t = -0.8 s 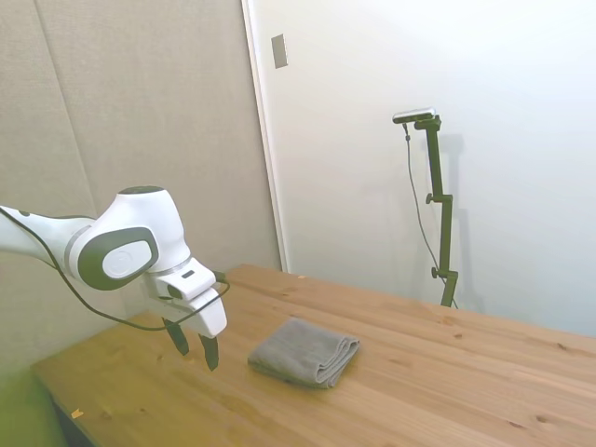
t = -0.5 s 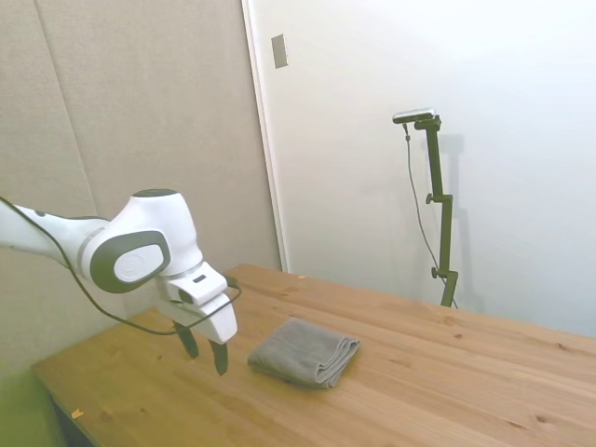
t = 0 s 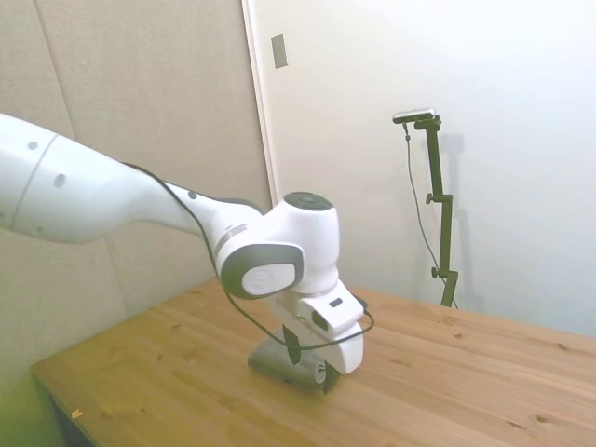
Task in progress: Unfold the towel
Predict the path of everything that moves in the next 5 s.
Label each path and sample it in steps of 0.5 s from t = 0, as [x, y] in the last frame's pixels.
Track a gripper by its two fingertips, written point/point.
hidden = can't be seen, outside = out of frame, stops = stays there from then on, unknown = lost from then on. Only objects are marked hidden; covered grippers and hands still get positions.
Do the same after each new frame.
gray towel: [304, 353] [304, 353] [304, 353] [304, 353] [304, 353] [304, 353] [304, 353] [302, 348] [293, 346] [283, 343] [278, 340]
gripper: [327, 389]/[298, 362] [336, 385]/[308, 354] [323, 383]/[295, 353] [321, 383]/[292, 353] [319, 386]/[292, 359] [311, 381]/[299, 368] [306, 368]/[304, 366] [279, 318]/[279, 318] [235, 304]/[235, 304] [216, 327]/[216, 327] [213, 316]/[213, 316]

